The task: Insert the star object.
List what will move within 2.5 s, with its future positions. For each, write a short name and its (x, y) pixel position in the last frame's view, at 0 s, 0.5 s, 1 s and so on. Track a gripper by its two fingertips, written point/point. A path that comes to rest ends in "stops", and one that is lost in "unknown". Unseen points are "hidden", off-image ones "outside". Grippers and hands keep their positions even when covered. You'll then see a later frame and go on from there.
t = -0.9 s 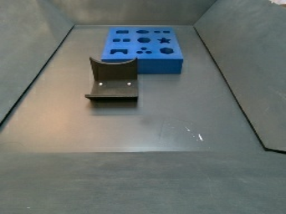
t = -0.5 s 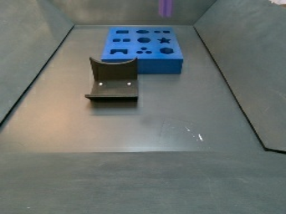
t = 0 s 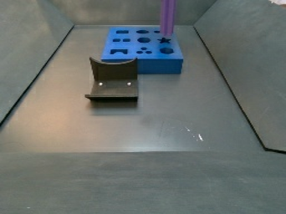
purple star peg: (168, 17) (167, 20) (165, 21) stops
robot gripper: outside (160, 2)/(175, 3) (158, 3)/(173, 4) (157, 4)/(171, 5) (158, 7)/(172, 7) (158, 15)/(172, 15)

